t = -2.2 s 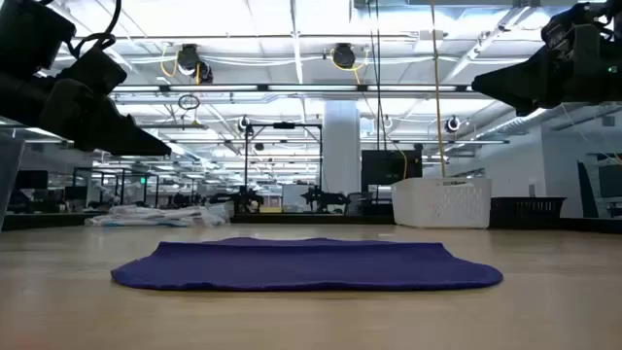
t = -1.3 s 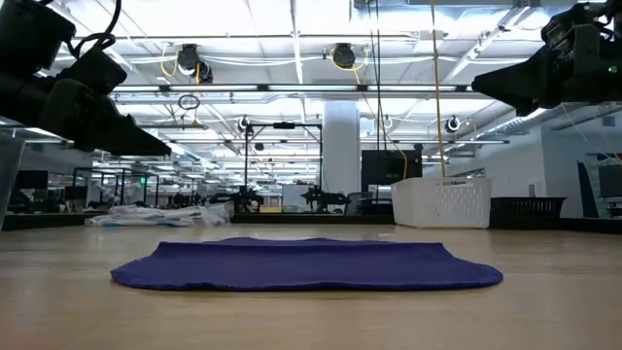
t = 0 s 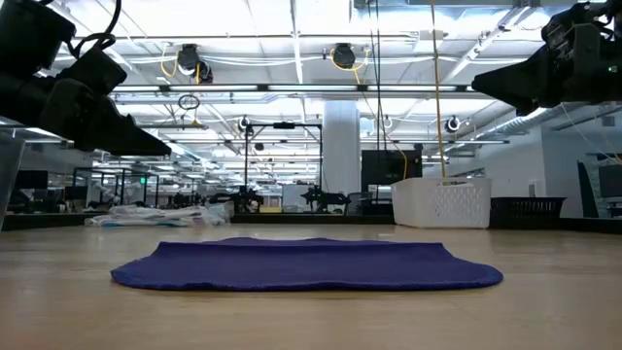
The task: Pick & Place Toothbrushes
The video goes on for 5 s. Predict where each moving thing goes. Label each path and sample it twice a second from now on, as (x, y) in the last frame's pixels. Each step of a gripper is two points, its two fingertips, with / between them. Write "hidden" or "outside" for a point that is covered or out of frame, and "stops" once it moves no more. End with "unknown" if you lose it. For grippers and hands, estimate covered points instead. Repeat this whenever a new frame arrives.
wrapped orange and white toothbrush: hidden hidden hidden hidden hidden hidden hidden hidden hidden (610, 179) (507, 110)
robot's left gripper: (173, 149)/(165, 144) (176, 141)/(169, 137) (183, 116)/(177, 107) (183, 114)/(178, 104) (183, 114)/(179, 102) (183, 114)/(179, 102) (183, 114)/(179, 102) (183, 114)/(179, 102) (183, 114)/(179, 102) (183, 114)/(179, 102) (185, 101)/(181, 83)
robot's right gripper: (477, 115)/(475, 117) (477, 113)/(475, 116) (496, 81)/(488, 89) (554, 71)/(538, 87) outside outside outside outside outside outside (492, 118)/(491, 118)

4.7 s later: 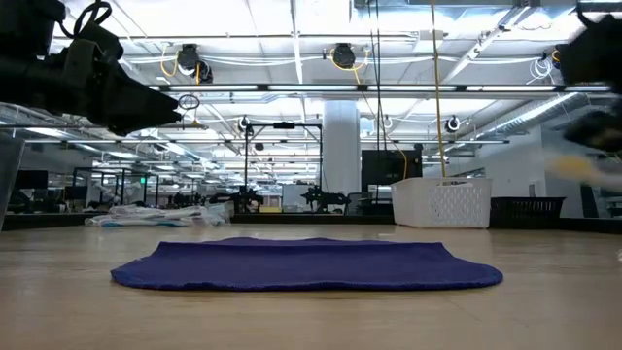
wrapped orange and white toothbrush: (610, 179) (437, 64) (363, 35) (358, 33) (353, 31) (350, 29) (350, 29) (351, 29) (351, 29) (340, 25) (313, 19)
robot's left gripper: (183, 114)/(179, 101) (186, 87)/(181, 67) (209, 55)/(207, 31) (282, 46)/(291, 27) (333, 60)/(348, 44) (349, 35)/(359, 10) (360, 58)/(372, 35) (359, 57)/(371, 34) (364, 49)/(365, 46) (364, 48)/(365, 47) (345, 48)/(346, 47)
robot's right gripper: outside (427, 77)/(427, 77) (356, 46)/(356, 46) (344, 32)/(344, 32) (344, 33)/(344, 34) (344, 32)/(344, 32) (344, 30)/(344, 31) (344, 32)/(344, 32) (344, 32)/(344, 32) (344, 31)/(345, 35) (356, 38)/(357, 45)

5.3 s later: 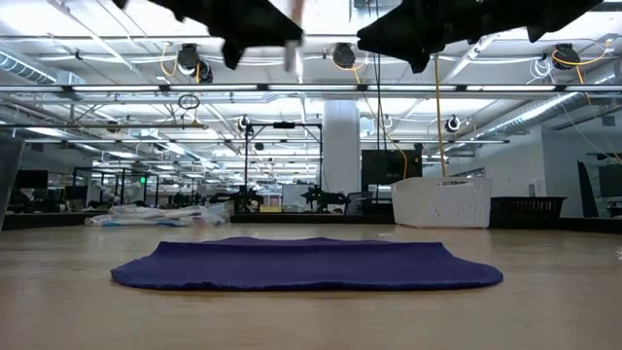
wrapped orange and white toothbrush: (296, 15) (154, 14) hidden (39, 3) hidden hidden hidden hidden hidden hidden hidden
robot's left gripper: (297, 34)/(297, 33) outside outside outside outside outside outside outside outside outside outside
robot's right gripper: (359, 46)/(360, 55) (369, 22)/(366, 34) outside/(386, 4) (423, 5)/(414, 25) outside/(414, 20) stops

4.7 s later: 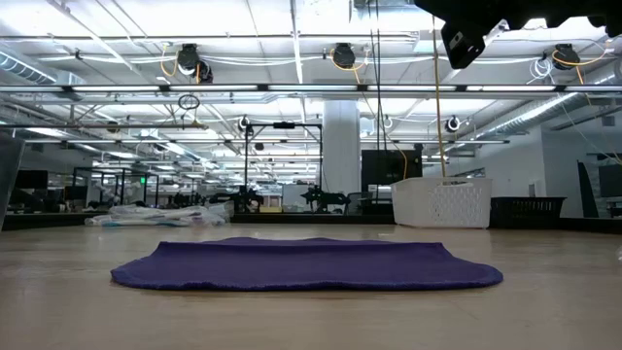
wrapped purple and white toothbrush: (157, 213) (157, 213) (157, 213) (157, 213) (157, 213) (157, 213) (157, 213) (158, 214) (156, 215) (155, 211) (152, 194)
robot's left gripper: outside outside (127, 144)/(128, 138) (168, 158)/(171, 157) (165, 166)/(168, 166) (159, 195)/(161, 196) (161, 208)/(162, 210) (162, 216)/(162, 219) (159, 220)/(159, 221) (156, 212)/(156, 212) (160, 181)/(160, 181)

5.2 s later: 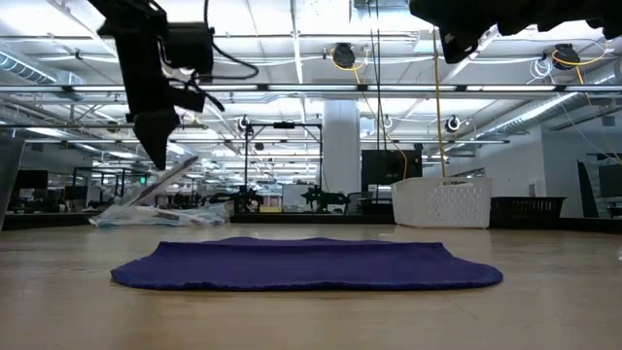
wrapped purple and white toothbrush: (151, 189) (180, 143) (230, 104) (281, 78) (329, 57) (355, 60) (369, 69) (367, 76) (373, 74) (383, 76) (414, 88)
robot's left gripper: (164, 169)/(164, 169) (184, 117)/(184, 117) (235, 59)/(235, 59) (283, 35)/(283, 35) (323, 17)/(323, 17) (346, 17)/(346, 17) (359, 30)/(359, 30) (361, 34)/(361, 34) (360, 36)/(361, 32) (357, 44)/(365, 25) (355, 54)/(364, 34)
robot's right gripper: (419, 10)/(409, 25) (398, 33)/(392, 45) (381, 36)/(378, 47) (378, 35)/(376, 46) (376, 34)/(373, 45) (375, 30)/(373, 40) (374, 22)/(371, 33) (373, 26)/(372, 32) (373, 30)/(372, 30) (382, 36)/(381, 37) (417, 49)/(418, 49)

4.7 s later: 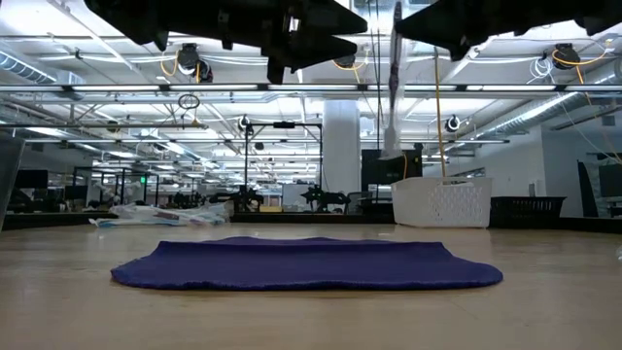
wrapped purple and white toothbrush: (395, 80) (431, 94) (460, 112) (480, 130) (500, 147) (516, 161) (518, 164) (519, 165) (524, 198) (526, 215) (526, 216)
robot's left gripper: (356, 46)/(365, 26) (355, 58)/(364, 38) (355, 58)/(364, 38) (354, 58)/(364, 38) (354, 59)/(364, 38) (354, 59)/(364, 39) (354, 59)/(364, 39) (354, 62)/(363, 43) stops
robot's right gripper: (397, 42)/(397, 43) (434, 58)/(434, 58) (459, 79)/(460, 79) (491, 97)/(492, 96) (501, 130)/(502, 130) (501, 135)/(501, 135) (505, 140)/(505, 140) (505, 142)/(506, 142) (501, 143)/(510, 141) stops

